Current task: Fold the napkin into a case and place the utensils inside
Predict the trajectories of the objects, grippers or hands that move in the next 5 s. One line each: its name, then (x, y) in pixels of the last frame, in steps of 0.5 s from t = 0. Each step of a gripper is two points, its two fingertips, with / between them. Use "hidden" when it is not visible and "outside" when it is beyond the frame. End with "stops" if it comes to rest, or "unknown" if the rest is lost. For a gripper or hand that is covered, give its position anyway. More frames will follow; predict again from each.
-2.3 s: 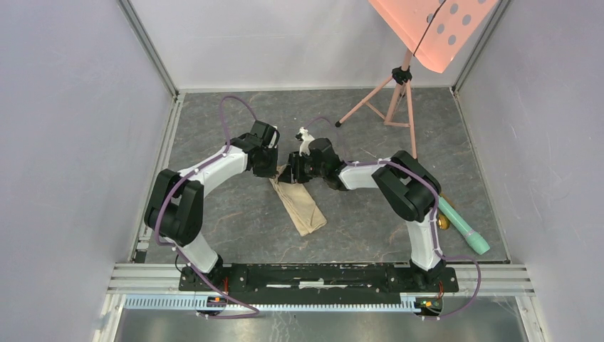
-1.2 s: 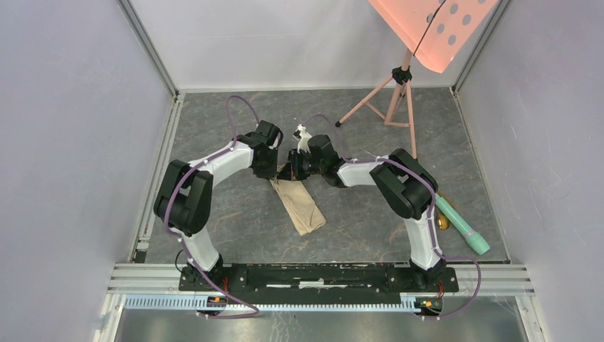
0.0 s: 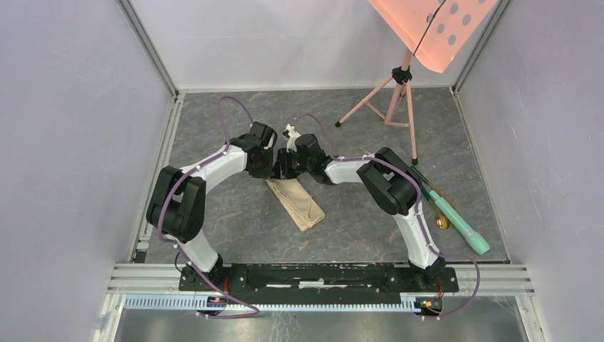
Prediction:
robot's right gripper: (270, 176)/(273, 175) (281, 175)/(285, 174) (270, 179)/(271, 179) (279, 177)/(283, 177) (278, 175)/(278, 175) (268, 176)/(268, 176) (274, 175)/(278, 175) (278, 179)/(278, 179) (279, 184)/(281, 183) (285, 190)/(286, 189) (287, 192)/(294, 186)

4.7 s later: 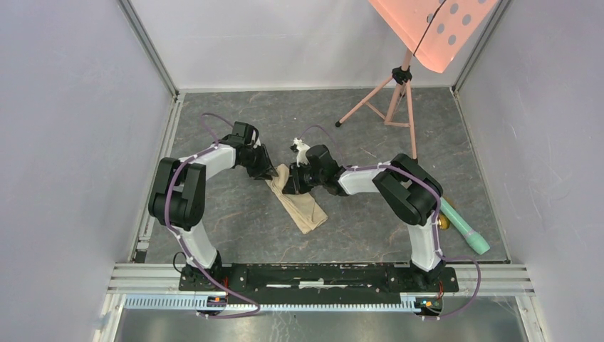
robot's left gripper: (272, 177)/(277, 175) (262, 183)/(271, 178) (277, 214)/(283, 207) (283, 221)/(287, 214) (288, 218)/(290, 213) (292, 215)/(292, 215) (292, 215)/(292, 215) (267, 191)/(267, 191) (275, 185)/(275, 185) stops
robot's right gripper: (284, 191)/(285, 190) (287, 198)/(297, 188) (294, 209)/(302, 199) (296, 211)/(302, 202) (298, 208)/(300, 206) (296, 207)/(296, 207) (296, 211)/(297, 211) (293, 213)/(298, 209) (292, 214)/(298, 208) (287, 199)/(290, 197) (299, 215)/(301, 214)

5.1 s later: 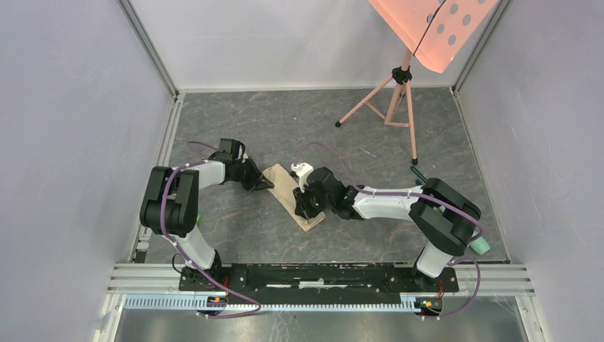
beige cloth napkin: (293, 197) (291, 197) (291, 197) (291, 197) (291, 197) (291, 197) (287, 200) (268, 220) (283, 220) (288, 208) (285, 209)
robot's left gripper: (272, 185)/(272, 185) (260, 172)/(263, 169) (259, 177)/(260, 176) (261, 178)/(263, 177) (240, 168)/(244, 164) (236, 167)/(240, 163) (234, 165)/(238, 161) (222, 159)/(227, 155) (229, 158)/(235, 154) (268, 181)/(269, 179) (271, 189)/(273, 188)
robot's right gripper: (296, 212)/(299, 209) (285, 202)/(291, 198) (269, 177)/(269, 177) (267, 181)/(271, 179) (270, 197)/(281, 187) (278, 206)/(287, 196) (281, 199)/(281, 199) (266, 210)/(266, 210) (288, 207)/(289, 207) (286, 199)/(292, 192) (309, 228)/(313, 225)

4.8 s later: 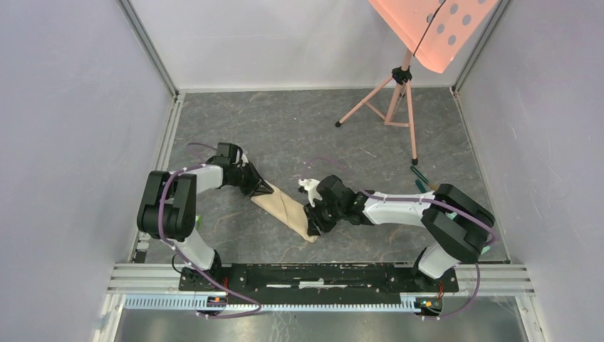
beige cloth napkin: (285, 210) (286, 208) (308, 197) (325, 193) (353, 204) (361, 207) stops
robot's left gripper: (272, 190)/(272, 190) (270, 178)/(276, 173) (277, 172)/(289, 166) (295, 195)/(307, 191) (347, 237)/(358, 234) (356, 186)/(360, 184) (359, 189)/(363, 188) (356, 185)/(363, 182) (332, 157)/(343, 157) (316, 168)/(327, 170) (321, 169)/(330, 170)
robot's right gripper: (309, 233)/(312, 230) (304, 226)/(309, 221) (334, 188)/(351, 179) (351, 191)/(370, 190) (372, 189)/(390, 190) (360, 215)/(366, 213) (358, 234)/(363, 232) (354, 240)/(359, 239) (371, 189)/(392, 183) (418, 187)/(445, 182) (426, 174)/(437, 170)

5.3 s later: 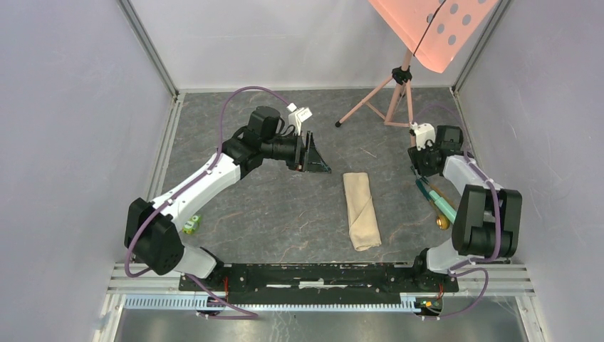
mint green cylinder: (458, 222) (458, 222) (452, 226) (447, 230) (455, 229) hidden (462, 225) (462, 224) (463, 219) (464, 213) (465, 209)
gold spoon with teal handle: (431, 204) (431, 204) (423, 210) (415, 214) (415, 214) hidden hidden hidden hidden hidden hidden
gold knife with teal handle: (433, 188) (433, 188) (435, 181) (435, 173) (379, 192) (343, 192) (342, 181) (344, 177) (342, 181) (339, 185) (338, 186)
gold fork with teal handle: (430, 190) (430, 190) (423, 202) (416, 212) (416, 212) hidden hidden hidden hidden hidden hidden
robot's left gripper: (322, 169)/(331, 171) (322, 169)/(330, 169) (322, 169)/(330, 169) (321, 168)/(329, 168) (326, 177)/(336, 177) (336, 186)/(346, 190) (331, 195)/(339, 201) (330, 197)/(330, 197) (334, 195)/(334, 195) (334, 200)/(334, 200) (334, 202)/(334, 202)
robot's right gripper: (416, 172)/(426, 168) (412, 175)/(420, 172) (418, 172)/(418, 172) (431, 150)/(432, 150) (398, 164)/(398, 164) (360, 168)/(360, 168) (361, 161)/(361, 161) (359, 155)/(368, 168) (344, 196)/(353, 169) (339, 197)/(337, 181) (338, 193)/(336, 185)

